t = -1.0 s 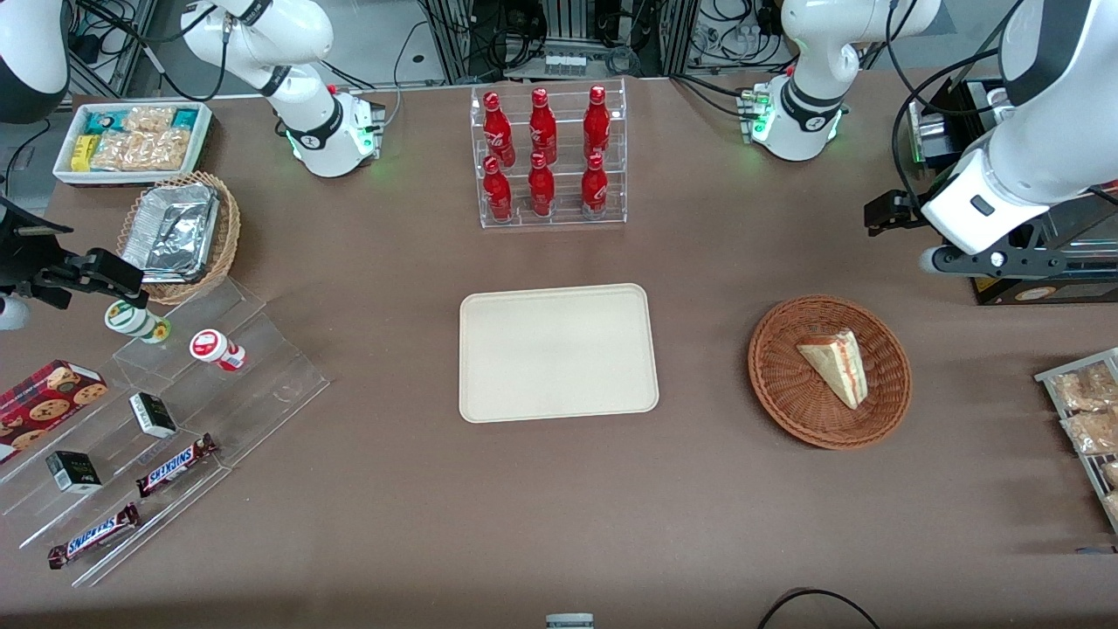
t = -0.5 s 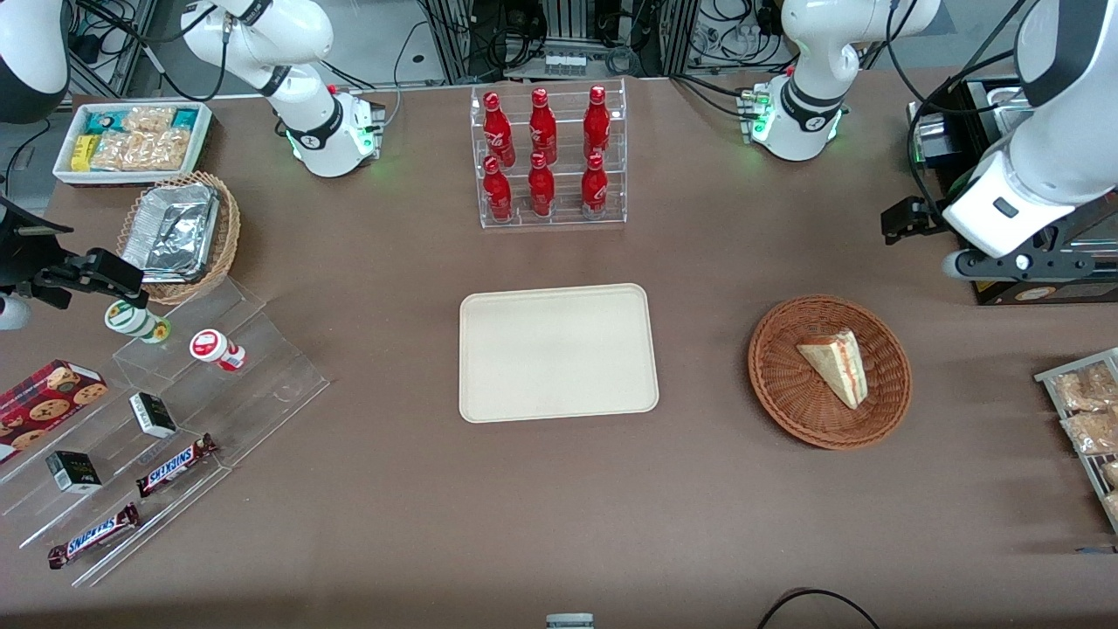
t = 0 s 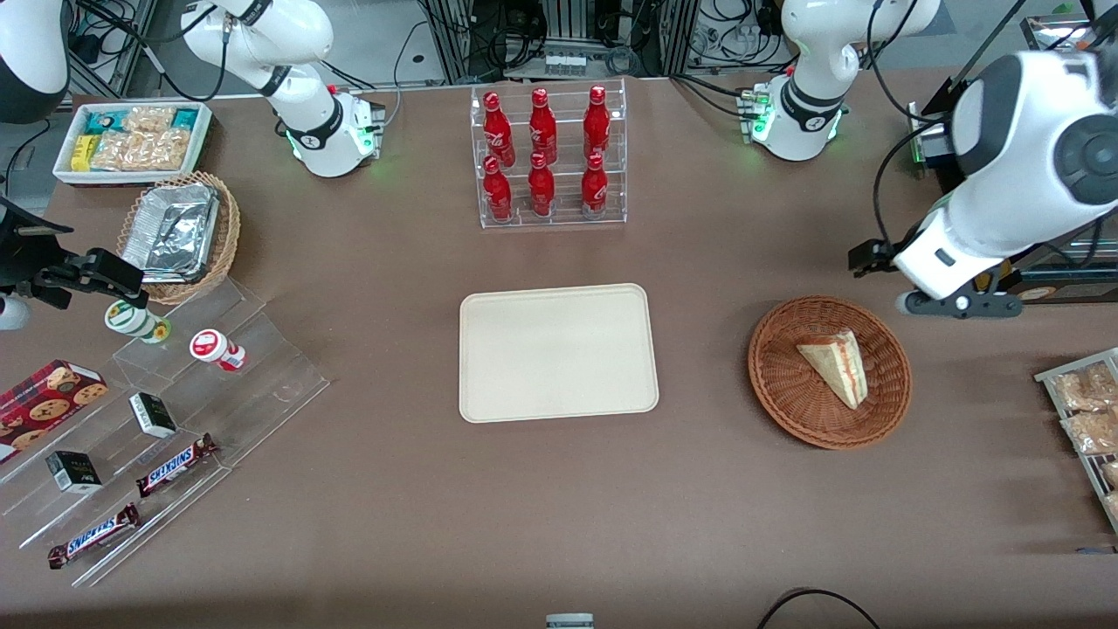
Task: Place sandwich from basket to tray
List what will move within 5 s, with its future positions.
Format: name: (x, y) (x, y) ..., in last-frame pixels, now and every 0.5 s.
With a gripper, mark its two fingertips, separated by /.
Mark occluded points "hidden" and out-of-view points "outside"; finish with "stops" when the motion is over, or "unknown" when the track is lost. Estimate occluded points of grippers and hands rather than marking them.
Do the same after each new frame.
triangular sandwich: (838, 367) (838, 367) (838, 367) (838, 367) (838, 367) (838, 367) (838, 368) (832, 363) (791, 345) (705, 339) (624, 338)
gripper: (858, 272)/(921, 274) (828, 306)/(884, 308) (825, 322)/(878, 322) (837, 342)/(880, 322) (831, 352)/(869, 326) (822, 361)/(859, 336) (818, 360)/(848, 340) (829, 355)/(840, 348) (786, 323)/(794, 320) (697, 304)/(705, 303) (611, 307)/(619, 306)

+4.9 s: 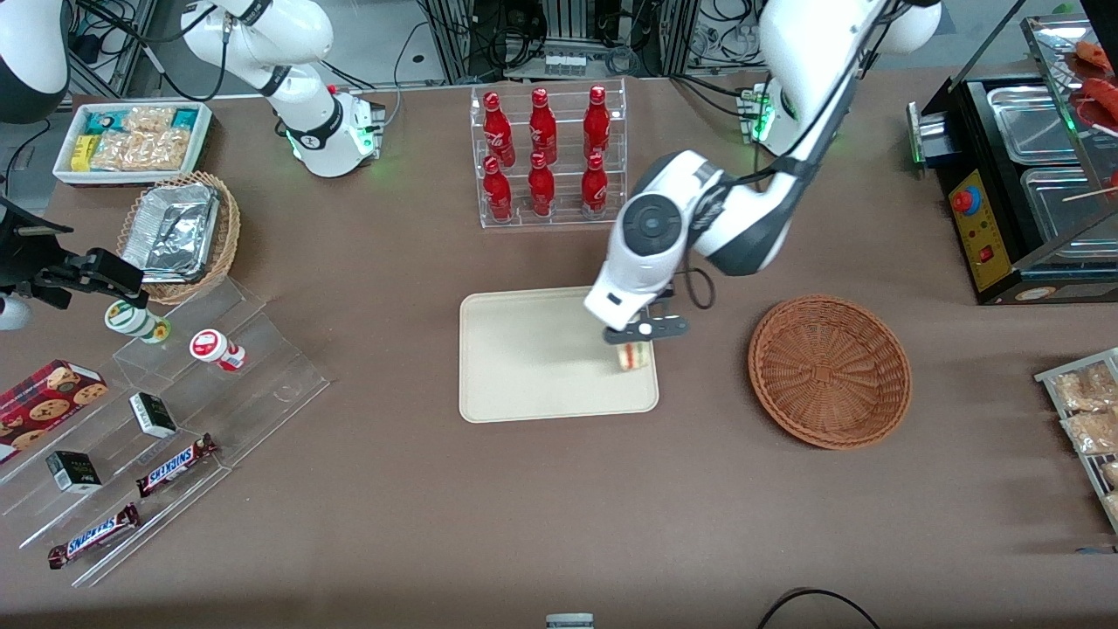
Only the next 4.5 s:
triangular sandwich: (629, 337) (588, 341) (568, 346) stops
gripper: (621, 308)/(629, 306) (566, 312)/(573, 311) (559, 325)/(567, 323) (557, 331)/(564, 329) (538, 336)/(573, 327) (538, 326)/(587, 316) (575, 312)/(629, 303) (658, 316)/(716, 314) (758, 295)/(819, 301) (827, 258)/(891, 267)

